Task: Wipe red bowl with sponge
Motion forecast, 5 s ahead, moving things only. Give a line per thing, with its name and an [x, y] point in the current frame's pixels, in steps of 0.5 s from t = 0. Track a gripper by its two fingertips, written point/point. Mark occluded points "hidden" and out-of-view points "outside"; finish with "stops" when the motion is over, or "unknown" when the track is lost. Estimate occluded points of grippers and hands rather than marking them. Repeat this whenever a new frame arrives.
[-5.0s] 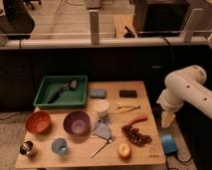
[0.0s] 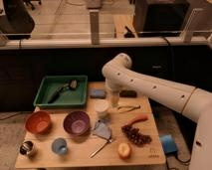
robot's right gripper: [112, 106]/[105, 87] [110, 106]/[104, 86] [109, 106]/[103, 86] [108, 105]/[103, 86] [107, 105]/[103, 86] [106, 104]/[102, 86] [108, 102]/[102, 84] [108, 99]/[101, 81] [106, 98]/[100, 81] [104, 98]/[99, 82] [101, 100]/[98, 83]

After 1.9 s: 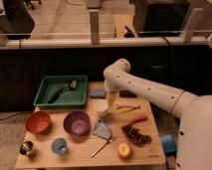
blue sponge: [98, 94] [98, 94] [98, 94] [98, 94] [98, 94] [98, 94] [98, 94] [96, 94] [95, 94] [94, 94] [92, 94]
robot's right gripper: [107, 105]/[103, 86] [106, 104]/[102, 86] [107, 103]/[102, 84] [108, 99]/[102, 81] [106, 98]/[100, 81] [104, 98]/[99, 82] [102, 99]/[98, 83] [100, 101]/[98, 85] [100, 101]/[98, 88] [100, 94]/[99, 90] [100, 89]/[100, 87]

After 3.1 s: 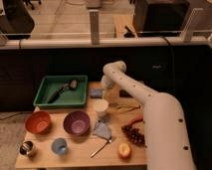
blue sponge: [97, 94] [96, 94] [95, 94] [93, 94] [92, 94] [91, 94] [89, 94] [88, 94] [87, 94] [85, 94] [84, 94]
robot's right gripper: [101, 100]/[98, 83] [100, 101]/[97, 86] [100, 99]/[98, 88] [100, 93]/[100, 91] [100, 89]/[100, 87] [98, 88]/[98, 86] [97, 87]/[97, 85] [96, 88]/[96, 86] [93, 90]/[93, 88] [90, 92]/[90, 90] [87, 96]/[87, 94]

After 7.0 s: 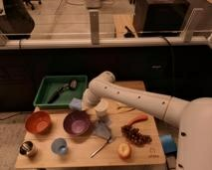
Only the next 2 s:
blue sponge: [77, 105] [66, 106] [54, 108] [45, 115] [42, 122]
robot's right gripper: [81, 109]/[81, 107] [72, 108]/[72, 107] [60, 110]/[59, 109] [50, 116]/[49, 115] [46, 122]/[44, 121]

